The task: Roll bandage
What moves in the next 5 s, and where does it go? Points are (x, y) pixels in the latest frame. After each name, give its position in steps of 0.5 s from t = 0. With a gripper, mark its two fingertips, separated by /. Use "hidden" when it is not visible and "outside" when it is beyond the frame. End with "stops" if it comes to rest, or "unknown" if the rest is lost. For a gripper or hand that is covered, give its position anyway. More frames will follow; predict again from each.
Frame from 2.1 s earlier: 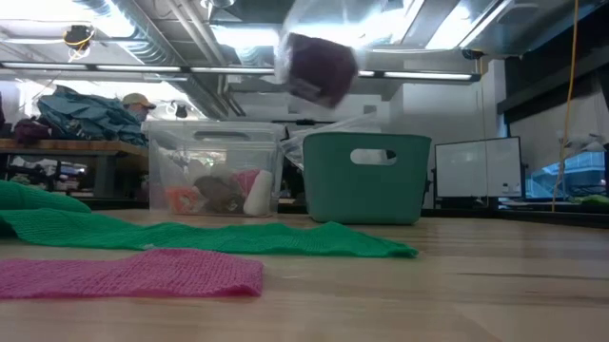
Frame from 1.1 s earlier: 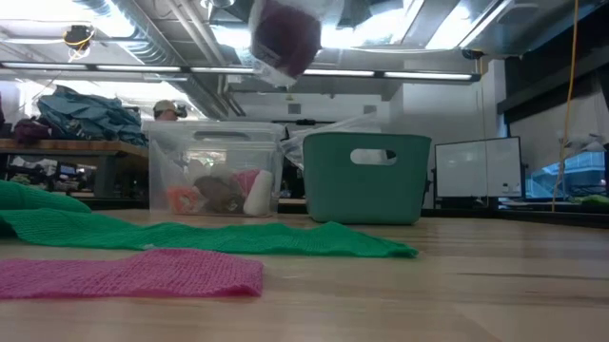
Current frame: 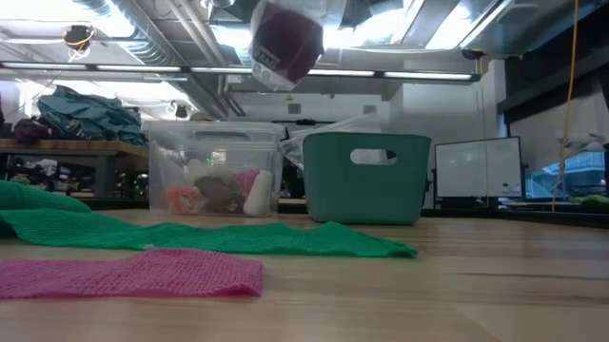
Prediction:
purple bandage roll: (287, 44) (285, 43) (286, 46) (293, 54) (298, 55) (303, 50) (298, 47) (297, 46) (300, 48) (305, 52) (301, 46)
clear plastic zip bag: (297, 21) (294, 21) (290, 21) (304, 26) (309, 27) (308, 24) (302, 23) (302, 22) (306, 23) (313, 25) (307, 22)

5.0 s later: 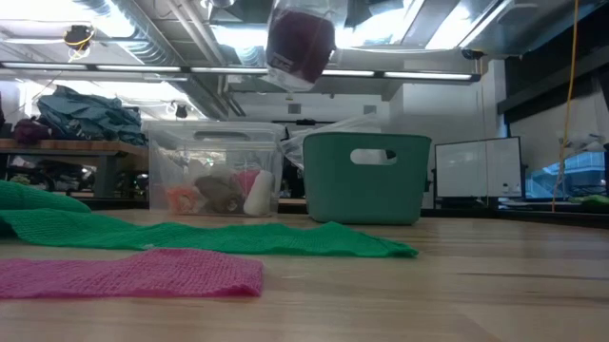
purple bandage roll: (301, 46) (301, 46) (298, 40) (302, 32) (308, 37) (314, 36) (301, 37) (299, 24) (297, 18) (296, 16) (300, 10)
clear plastic zip bag: (307, 22) (305, 22) (301, 18) (304, 14) (314, 17) (320, 17) (307, 17) (303, 9) (299, 5) stops

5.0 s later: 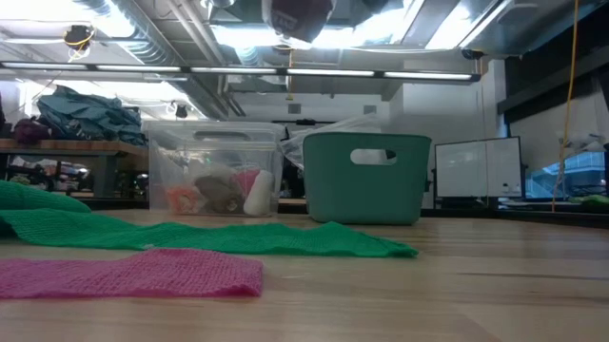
purple bandage roll: (300, 10) (301, 3) hidden hidden (283, 34) (357, 118) (366, 135) (376, 153) (381, 161) stops
clear plastic zip bag: (299, 2) (298, 0) (286, 0) (272, 0) (296, 15) (367, 97) (379, 110) (391, 123) (397, 128) stops
robot's left gripper: outside outside outside outside outside (366, 36)/(366, 36) (394, 75)/(394, 75) (389, 108)/(396, 102) (398, 65)/(401, 60) (388, 46)/(396, 31) outside

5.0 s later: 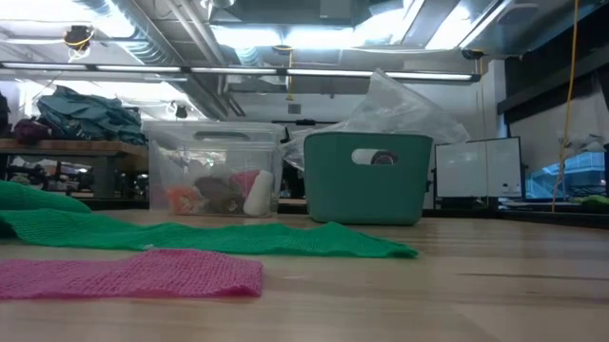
robot's left gripper: outside outside (201, 72)/(199, 58) (192, 93)/(186, 81) (188, 104)/(181, 94) (162, 166)/(152, 164) (161, 154)/(151, 151) (167, 109)/(158, 99) (165, 85)/(157, 72) stops
robot's right gripper: outside outside outside/(495, 15) (504, 54)/(482, 68) (490, 83)/(473, 93) stops

